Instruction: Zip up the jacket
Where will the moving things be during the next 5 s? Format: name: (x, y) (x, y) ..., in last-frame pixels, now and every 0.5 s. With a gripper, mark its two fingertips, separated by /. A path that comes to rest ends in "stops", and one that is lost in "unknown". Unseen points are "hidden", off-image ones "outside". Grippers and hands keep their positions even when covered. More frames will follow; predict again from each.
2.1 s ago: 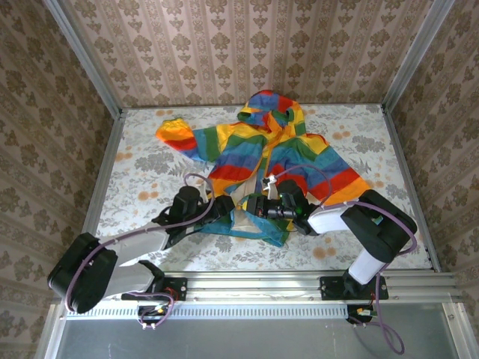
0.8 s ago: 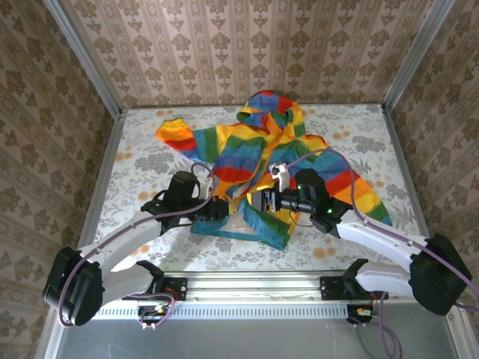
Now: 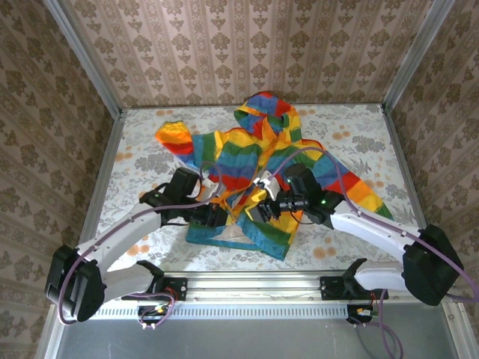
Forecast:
robot's right gripper: (246, 210)/(252, 199) (239, 217)/(243, 207) (238, 220)/(240, 213) (238, 219)/(238, 218) (238, 218)/(239, 215) (239, 218)/(239, 217) (238, 217)/(238, 217) (238, 216)/(238, 216) (234, 221)/(235, 220) (236, 218)/(236, 218) (233, 224)/(235, 218)

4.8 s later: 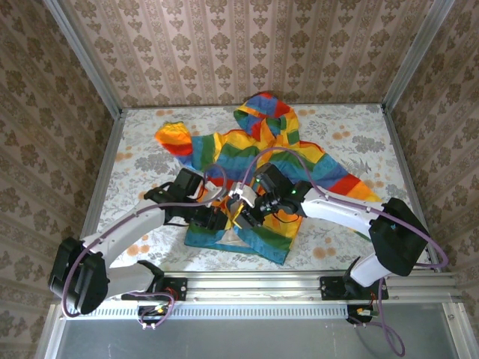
robot's right gripper: (234, 222)/(235, 217) (237, 226)/(238, 218) (235, 224)/(236, 217) (234, 223)/(234, 222) (235, 218)/(235, 218) (238, 218)/(238, 218) (239, 218)/(239, 218) (242, 211)/(242, 211) (243, 216)/(244, 212) (237, 228)/(238, 221) (235, 224)/(236, 221)

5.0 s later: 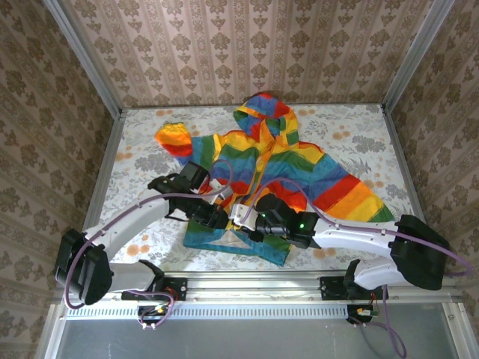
robot's left gripper: (230, 227)/(230, 227) (230, 225)/(230, 226) (229, 226)/(229, 226) (229, 224)/(229, 224) (229, 224)/(229, 224) (229, 224)/(229, 224) (228, 224)/(229, 224) (215, 214)/(225, 216) (217, 222)/(227, 220) (217, 220)/(224, 216) (223, 219)/(223, 218)

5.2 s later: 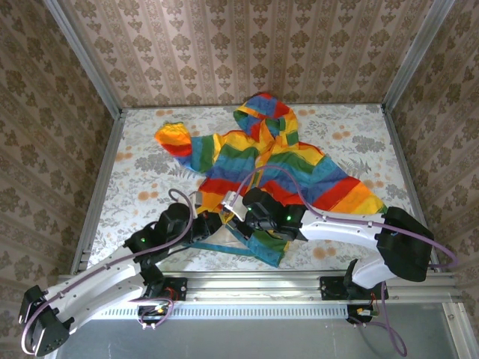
robot's left gripper: (222, 219)/(222, 219) (220, 221)/(220, 221) (219, 225)/(219, 225) (218, 229)/(218, 229) (218, 231)/(219, 231) (218, 231)/(218, 231) (215, 233)/(215, 233) (211, 224)/(211, 224) (207, 222)/(210, 221) (187, 198)/(199, 195) (154, 169)/(180, 168)
robot's right gripper: (229, 218)/(229, 218) (234, 210)/(234, 210) (244, 196)/(244, 196) (255, 179)/(255, 179) (266, 157)/(266, 157) (274, 144)/(275, 144) (275, 127)/(276, 127) (280, 124)/(281, 124) (283, 124)/(287, 123) (296, 127)/(308, 122) (305, 157)/(330, 152)

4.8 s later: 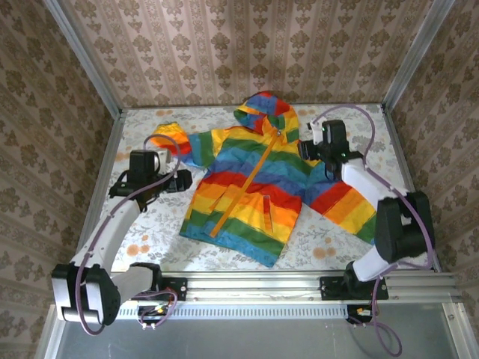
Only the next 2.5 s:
robot's left gripper: (165, 180)/(187, 178) (150, 182)/(176, 182) (147, 179)/(174, 180) (144, 166)/(170, 167) stops
robot's right gripper: (303, 144)/(320, 140) (315, 174)/(342, 172) (314, 169)/(341, 166) (318, 167)/(345, 166) stops

